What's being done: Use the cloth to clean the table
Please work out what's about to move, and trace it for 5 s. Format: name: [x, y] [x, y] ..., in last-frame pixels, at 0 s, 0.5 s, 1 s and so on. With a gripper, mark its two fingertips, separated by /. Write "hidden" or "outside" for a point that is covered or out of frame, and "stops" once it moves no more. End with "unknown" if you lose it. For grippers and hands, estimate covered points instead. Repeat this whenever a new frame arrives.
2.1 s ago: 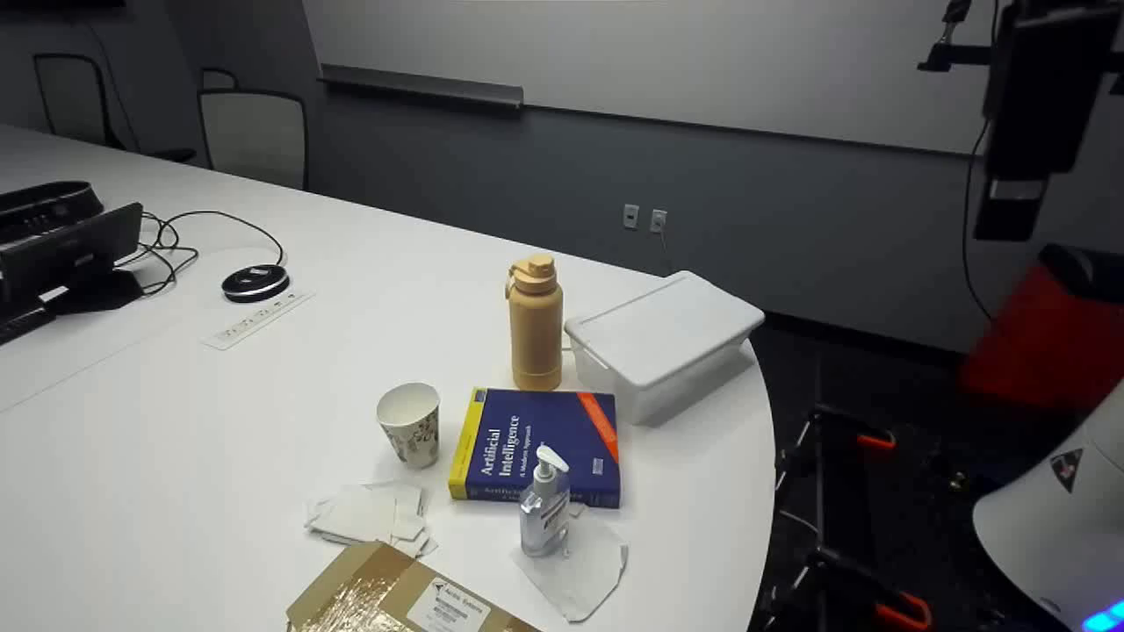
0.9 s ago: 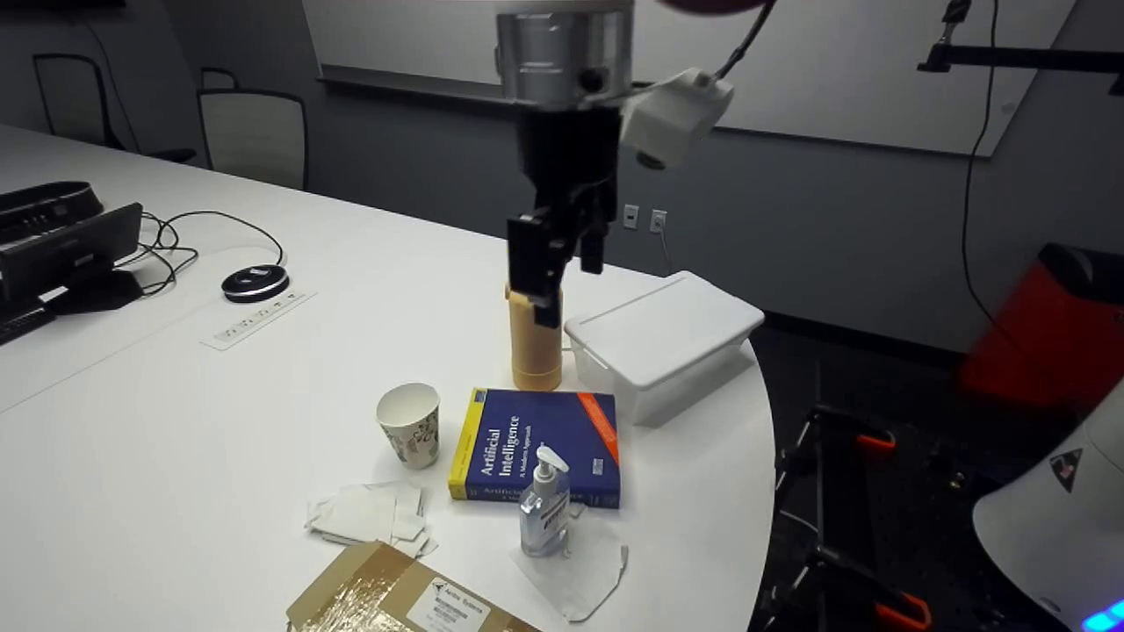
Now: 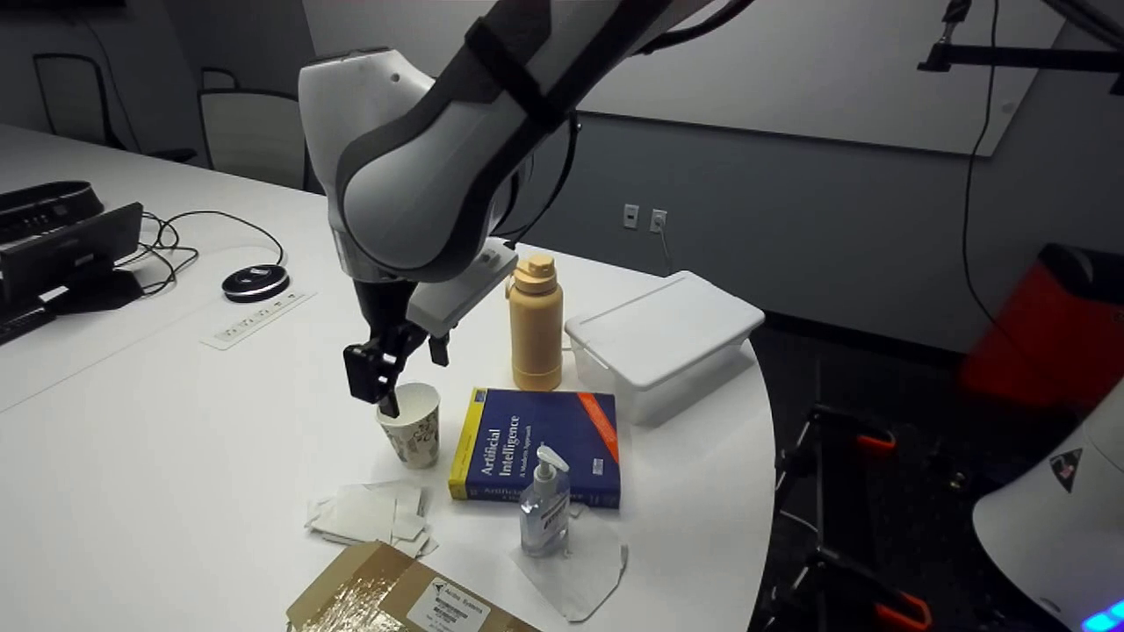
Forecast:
crumpled white cloth: [371, 518] [371, 518] [371, 518] [371, 518] [370, 521] [368, 527] [353, 518] [336, 506] [318, 493] [366, 550] [407, 600]
gripper: [437, 364]/[393, 410] [418, 411]/[371, 459] [415, 451]/[369, 501] [409, 477]/[363, 529] [400, 489]/[353, 539] [400, 504]/[352, 554] [379, 520]/[355, 544] [359, 514]/[356, 517] [327, 496]/[324, 499] [351, 543]/[346, 547] outside

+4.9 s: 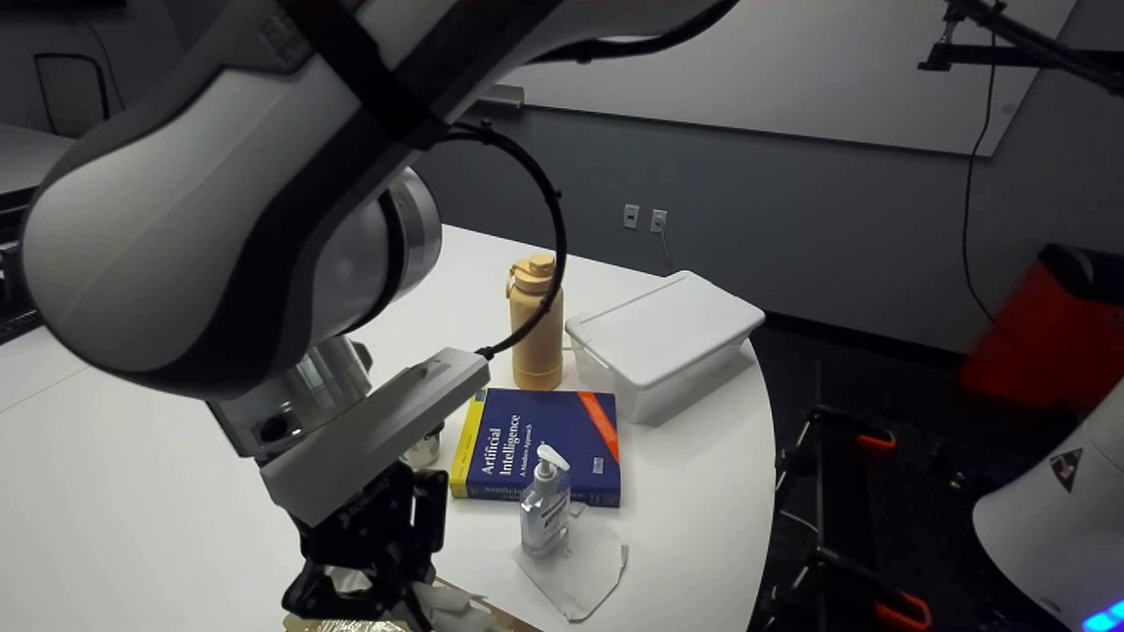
crumpled white cloth: [407, 600] hidden hidden [681, 585] [659, 589] [635, 592] [617, 596] [600, 603] [585, 603] [573, 602] [563, 607]
gripper: [424, 616]/[419, 621] outside outside [686, 588]/[684, 592] [666, 586]/[664, 590] [647, 582]/[645, 586] [623, 583]/[621, 587] [616, 595]/[614, 599] [603, 598]/[600, 602] [581, 592]/[579, 596] [575, 602]/[572, 606]

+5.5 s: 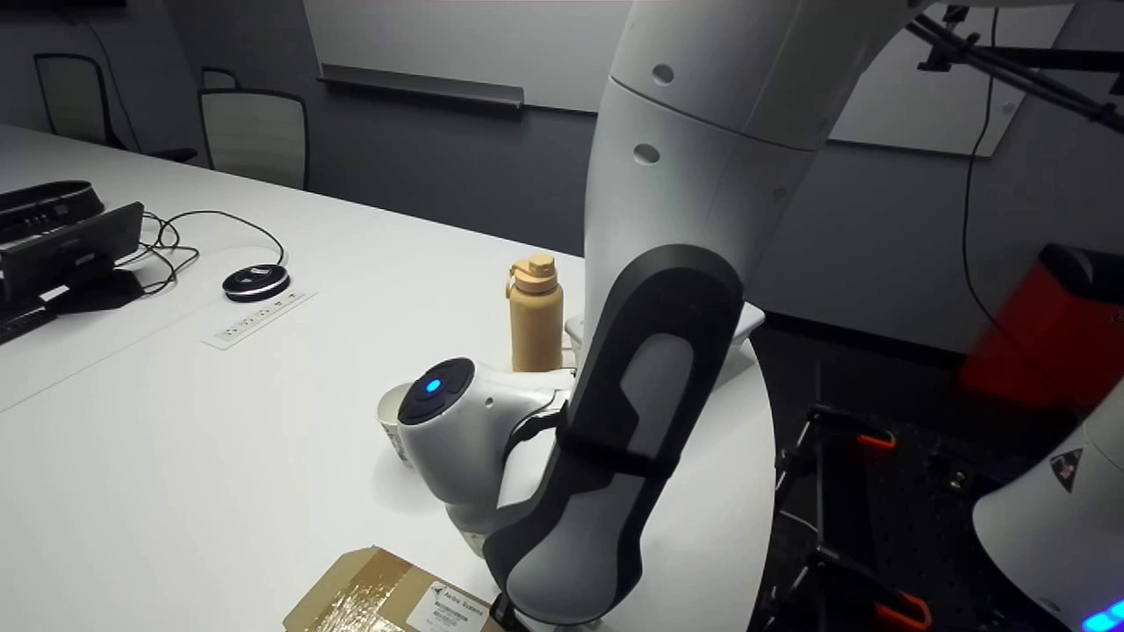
crumpled white cloth: [553, 611] [552, 606] [546, 586] [579, 583] [584, 585] [586, 587] [574, 594] [571, 591] [572, 589] [566, 596] [562, 600]
gripper: [560, 602]/[558, 606] [560, 595]/[557, 599] [554, 587]/[551, 591] [585, 582]/[582, 585] [611, 589]/[609, 593] [596, 580]/[594, 584] [584, 589]/[582, 592] [590, 600]/[587, 604] [597, 591]/[595, 594] [594, 596]/[591, 599] [573, 619]/[570, 622]

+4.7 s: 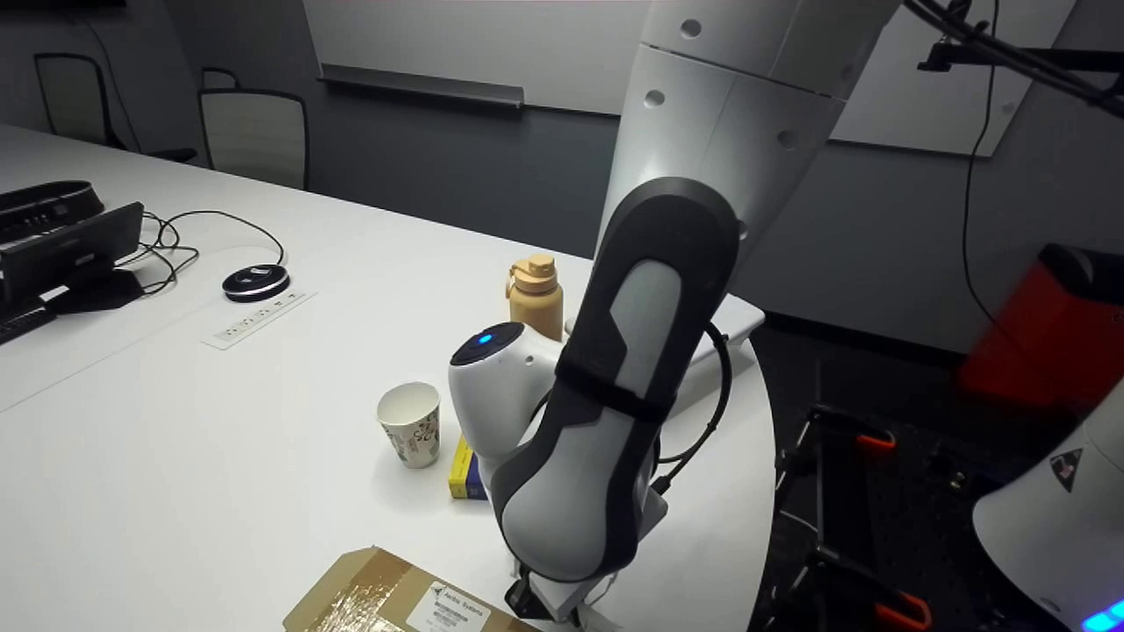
crumpled white cloth: [564, 599] [560, 602] [574, 591] [542, 568] [494, 541] [443, 474] [411, 470] [402, 509] [402, 528] stops
gripper: [579, 610]/[576, 613] [575, 619]/[572, 622] [589, 605]/[586, 608] [573, 593]/[570, 596] [508, 584]/[504, 587] [445, 475]/[442, 479] [416, 473]/[413, 477] [411, 509]/[409, 513] [415, 521]/[413, 526] [401, 491]/[377, 533] [377, 438]/[325, 510]

